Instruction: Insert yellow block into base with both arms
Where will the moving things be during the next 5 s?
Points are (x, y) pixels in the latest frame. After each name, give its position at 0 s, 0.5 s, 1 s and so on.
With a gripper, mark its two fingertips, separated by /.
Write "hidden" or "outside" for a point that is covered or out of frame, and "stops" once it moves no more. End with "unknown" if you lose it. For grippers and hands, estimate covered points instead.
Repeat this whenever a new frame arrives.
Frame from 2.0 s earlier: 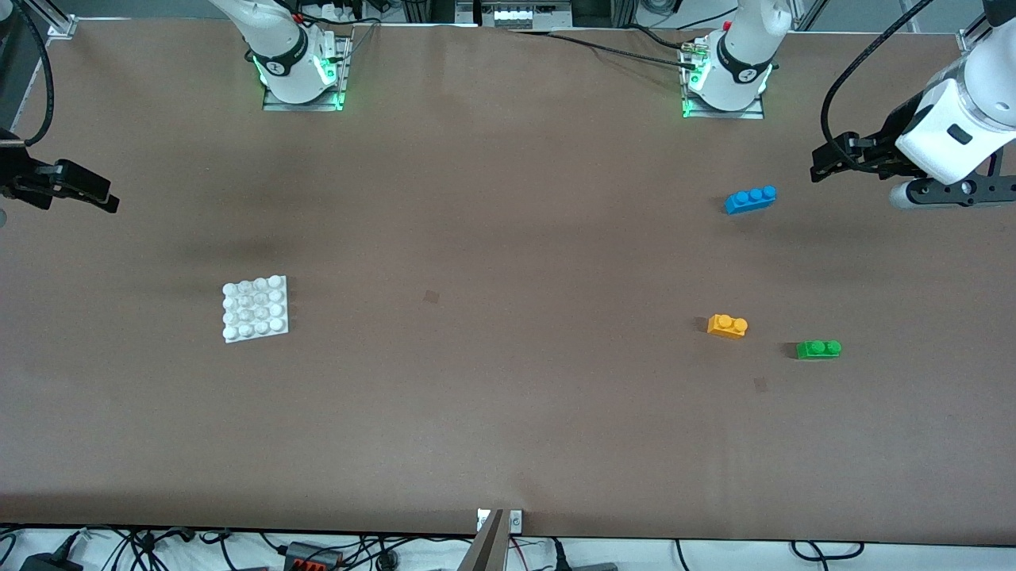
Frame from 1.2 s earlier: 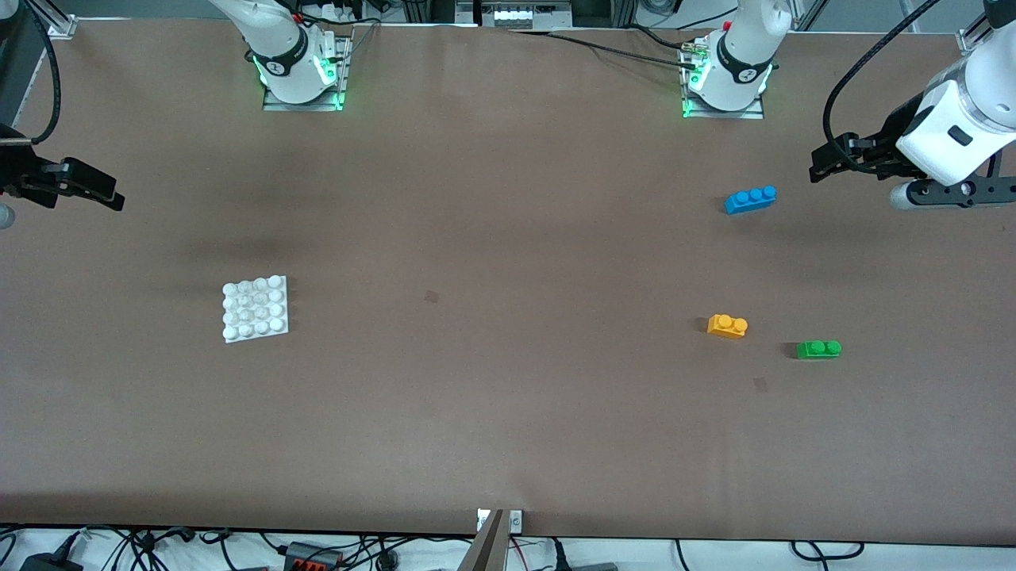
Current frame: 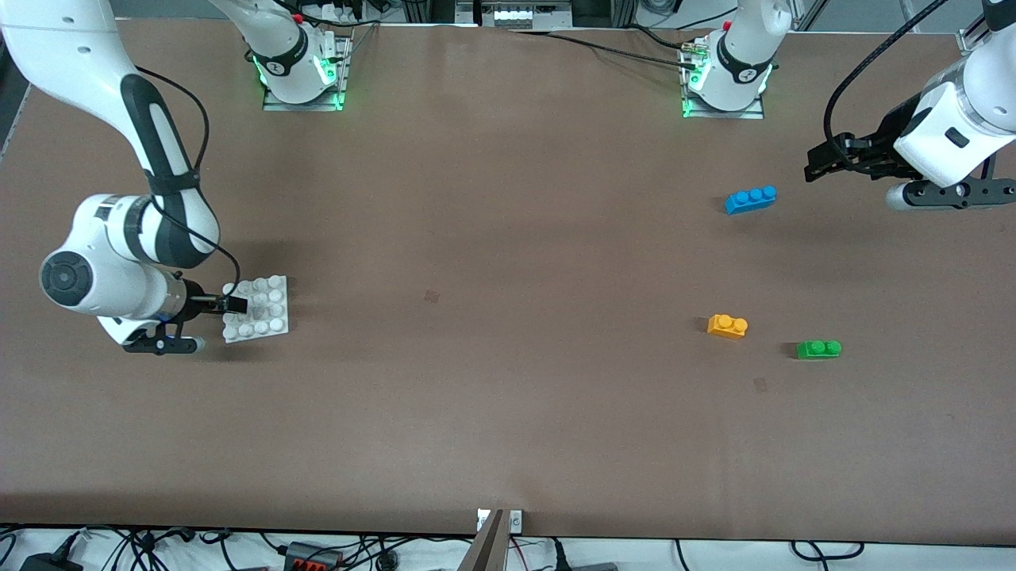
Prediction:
white studded base plate: (256, 309) (256, 309) (256, 309) (256, 309) (310, 302) (366, 294) (444, 291) (504, 289) (524, 290) stops
robot's left gripper: (807, 176)/(867, 174) (806, 176)/(866, 174) (806, 175)/(866, 174) (806, 175)/(866, 174) (806, 175)/(866, 174) (810, 180)/(869, 178) (784, 209)/(840, 207) (734, 278)/(781, 279) (719, 297)/(763, 308) (714, 305)/(756, 320) (717, 314)/(758, 328)
robot's right gripper: (198, 308)/(241, 309) (212, 315)/(253, 314) (221, 315)/(251, 313) (222, 315)/(250, 313) (263, 309)/(289, 306) (337, 301)/(362, 298) (418, 293)/(443, 294) (479, 291)/(505, 294) (492, 291)/(522, 295) (464, 283)/(506, 287) (322, 265)/(376, 267)

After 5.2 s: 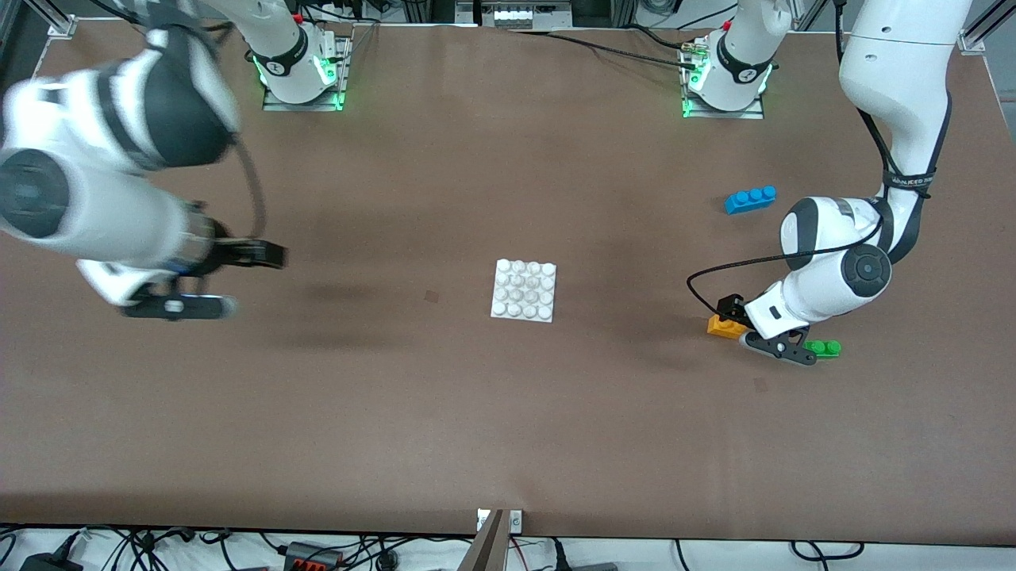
yellow block: (727, 325) (727, 325) (727, 325) (727, 325) (727, 325) (727, 325) (727, 325) (729, 327) (674, 301) (637, 284) hidden
robot's left gripper: (722, 318)/(763, 331) (718, 317)/(758, 331) (714, 321)/(755, 334) (713, 322)/(753, 335) (710, 322)/(750, 336) (709, 322)/(749, 335) (711, 322)/(745, 335) (714, 325)/(742, 336) (685, 307)/(714, 317) (596, 270)/(627, 277) (539, 261)/(570, 266)
robot's right gripper: (222, 261)/(279, 262) (134, 247)/(191, 248) (86, 206)/(142, 208) (58, 199)/(119, 202) (50, 203)/(113, 206) (51, 197)/(113, 200) (54, 194)/(116, 197) (54, 194)/(116, 197) (57, 195)/(119, 198) stops

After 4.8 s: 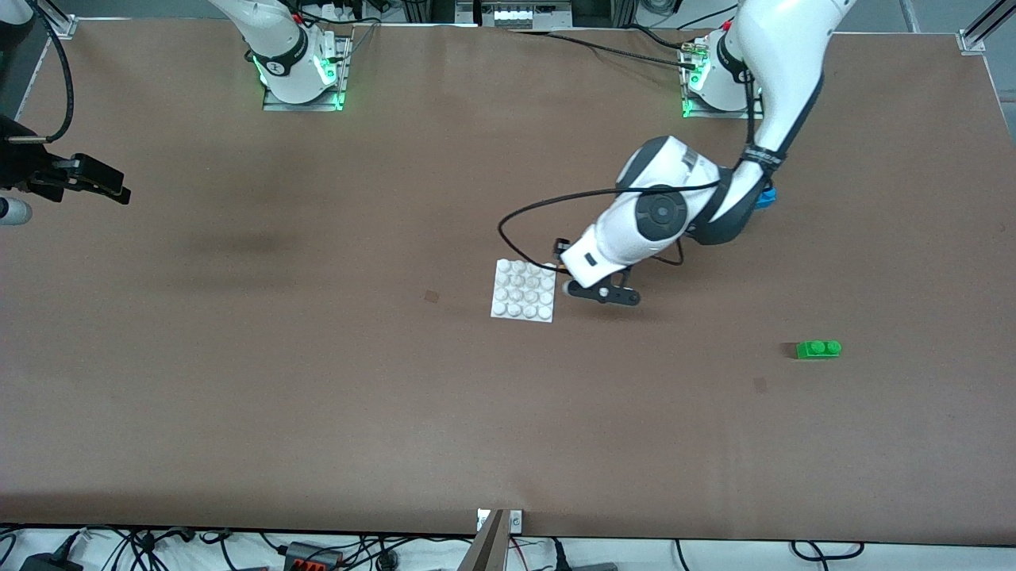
yellow block: hidden hidden (534, 255) (522, 252) (532, 268) (540, 282) (531, 278) (521, 277) (526, 281) stops
robot's left gripper: (563, 260)/(593, 265) (542, 271)/(573, 278) (497, 252)/(527, 260) (497, 252)/(526, 262) (524, 278)/(554, 285) (516, 283)/(546, 291) (510, 278)/(539, 286) (504, 271)/(533, 279) (508, 275)/(537, 283) stops
robot's right gripper: (63, 196)/(125, 198) (64, 196)/(126, 198) (93, 192)/(155, 190) (94, 192)/(156, 190) (92, 192)/(154, 190) (91, 192)/(153, 190) (79, 191)/(141, 190) stops

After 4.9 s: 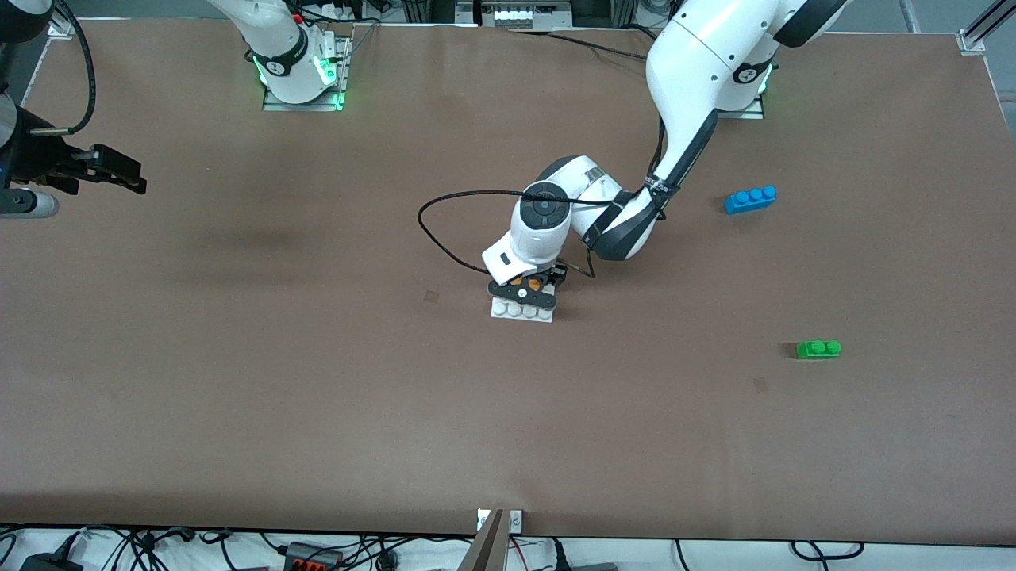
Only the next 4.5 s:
robot's left gripper: (511, 276)/(539, 283) (515, 281)/(544, 287) (515, 280)/(543, 287) (517, 281)/(552, 289) (523, 269)/(566, 279) (581, 273)/(630, 278) (686, 274)/(739, 269) (790, 243)/(845, 231) (796, 208)/(855, 201) (799, 201)/(859, 195)

